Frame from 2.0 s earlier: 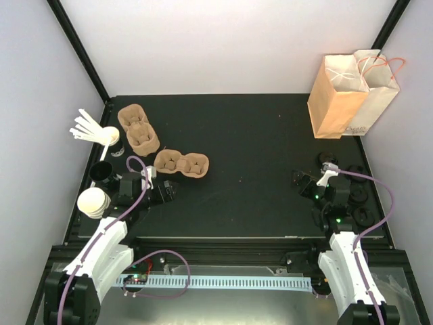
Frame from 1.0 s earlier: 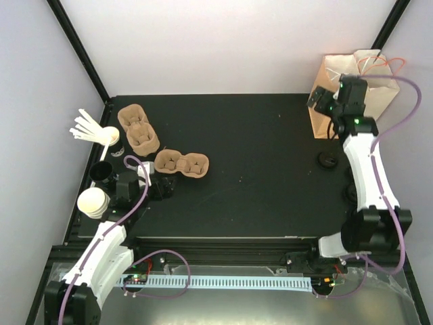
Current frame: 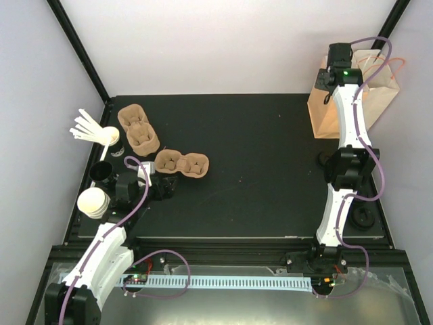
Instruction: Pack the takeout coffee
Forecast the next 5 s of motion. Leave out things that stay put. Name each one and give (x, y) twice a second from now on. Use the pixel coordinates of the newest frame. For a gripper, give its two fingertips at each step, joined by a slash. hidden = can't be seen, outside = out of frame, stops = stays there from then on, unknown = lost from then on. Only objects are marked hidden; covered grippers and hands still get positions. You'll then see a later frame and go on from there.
brown paper bag: (336, 97) (334, 99) (304, 103) (282, 136) (259, 169) (259, 173) (260, 173) (260, 174) (253, 176) (245, 180) (247, 181)
left gripper: (178, 185)/(177, 179) (178, 185)/(177, 179) (178, 185)/(177, 179) (179, 185)/(177, 179) (179, 185)/(178, 180) (179, 186)/(178, 180) (177, 181)/(176, 175) (195, 179)/(194, 174) (231, 184)/(230, 181) (260, 191)/(258, 187) (235, 189)/(233, 185)
right gripper: (319, 85)/(323, 79) (317, 89)/(320, 85) (291, 88)/(294, 86) (275, 130)/(277, 125) (261, 173)/(261, 165) (247, 172)/(250, 167) (270, 163)/(269, 156) (278, 160)/(277, 154) (272, 160)/(272, 155) (263, 159)/(263, 155) (267, 157)/(266, 154)

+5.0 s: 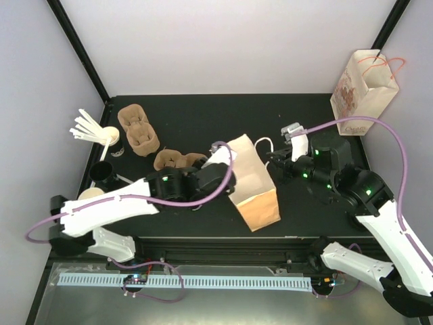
brown paper bag: (248, 181) (242, 181) (243, 182) (246, 183) (248, 183) (251, 183) (253, 183) (254, 182) (255, 180) (256, 179) (260, 177)
left gripper: (233, 189)/(231, 185) (197, 184)/(196, 181) (199, 188)/(198, 184) (208, 188)/(207, 185) (211, 185)/(210, 182) (214, 182)/(213, 179) (216, 179)/(216, 176) (218, 180)/(217, 177) (219, 180)/(218, 177) (220, 181)/(220, 178) (202, 181)/(199, 174)
right gripper: (267, 157)/(267, 154) (274, 162)/(273, 158) (272, 173)/(272, 168) (270, 177)/(270, 170) (272, 173)/(271, 165) (273, 168)/(272, 160) (273, 157)/(271, 149) (271, 159)/(270, 152) (270, 163)/(268, 155) (268, 166)/(266, 158) (270, 168)/(268, 160)

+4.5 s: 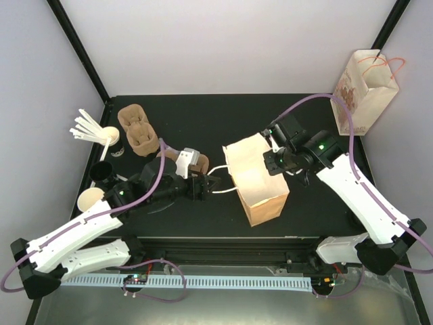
brown paper bag: (256, 179) (260, 177) (263, 177) (267, 179) (283, 180) stops
cardboard cup carrier: (181, 163) (181, 163) (181, 163) (181, 163) (181, 163) (179, 162) (180, 160) (182, 168) (190, 169) stops
left gripper: (221, 181)/(220, 178) (200, 181)/(198, 173) (184, 179)/(180, 167) (183, 169)/(182, 155) (180, 169)/(182, 157) (180, 167)/(182, 160) (183, 165)/(183, 160) (186, 174)/(185, 170) (194, 175)/(194, 171) stops
right gripper: (268, 166)/(266, 158) (271, 168)/(269, 160) (273, 170)/(271, 162) (274, 170)/(272, 163) (278, 161)/(275, 153) (262, 151)/(261, 146) (203, 158)/(205, 153) (191, 175)/(193, 169) (202, 169)/(202, 164) stops

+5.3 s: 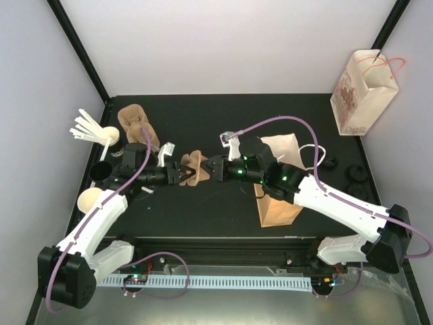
cardboard cup carrier: (191, 169) (189, 169) (183, 169) (184, 169) (185, 169) (185, 171) (187, 175) (188, 188) (184, 188) (185, 191) (183, 192)
left gripper: (196, 173)/(196, 170) (194, 174)/(194, 171) (188, 174)/(188, 171) (189, 176)/(188, 172) (190, 177)/(189, 173) (191, 178)/(190, 175) (197, 183)/(197, 180) (197, 191)/(197, 187) (190, 192)/(194, 182) (200, 203)/(205, 192) (220, 213)/(226, 204)
right gripper: (201, 167)/(201, 162) (199, 167)/(199, 163) (196, 167)/(196, 164) (197, 167)/(197, 163) (198, 166)/(198, 162) (200, 167)/(200, 163) (202, 173)/(202, 169) (204, 193)/(205, 188) (211, 193)/(211, 186) (228, 188)/(226, 179) (235, 191)/(233, 183)

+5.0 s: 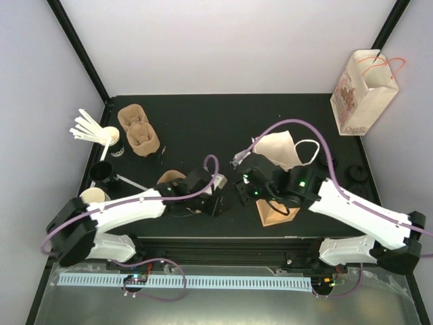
brown paper bag: (279, 179) (278, 179) (294, 169) (299, 167) (301, 165) stops
cardboard cup carrier: (183, 192) (183, 191) (183, 191) (183, 191) (185, 192) (186, 192) (186, 192) (185, 191) (185, 189) (193, 187) (197, 189)
left gripper: (222, 213)/(229, 205) (246, 221)/(249, 213) (276, 211)/(276, 203) (258, 209)/(260, 200) (201, 203)/(206, 190) (188, 205)/(191, 195) (197, 209)/(203, 198) (206, 213)/(214, 199) (203, 208)/(208, 198) (210, 201)/(212, 193) (213, 199)/(214, 193)
right gripper: (235, 192)/(233, 183) (248, 169)/(260, 160) (268, 167)/(280, 158) (255, 180)/(266, 172) (216, 198)/(224, 191) (204, 219)/(208, 211) (213, 222)/(216, 214) (222, 224)/(224, 216) (221, 220)/(224, 213) (218, 209)/(221, 203) (218, 199)/(220, 194)

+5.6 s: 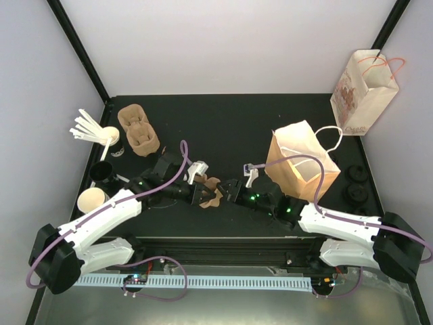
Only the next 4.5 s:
cardboard cup carrier: (202, 190) (203, 190) (204, 190) (204, 190) (204, 190) (204, 190) (202, 189) (201, 189) (190, 215) (186, 225)
left gripper: (216, 197)/(215, 194) (216, 197)/(216, 194) (216, 198)/(215, 194) (216, 197)/(215, 194) (216, 196)/(215, 194) (216, 196)/(215, 194) (215, 196)/(214, 193) (214, 196)/(214, 193) (215, 199)/(215, 196) (212, 211)/(214, 207)
right gripper: (217, 187)/(219, 183) (218, 189)/(220, 185) (218, 190)/(220, 186) (220, 193)/(221, 189) (221, 194)/(222, 190) (218, 193)/(219, 189) (216, 192)/(218, 188) (216, 192)/(217, 188) (222, 200)/(224, 193) (224, 205)/(226, 198)

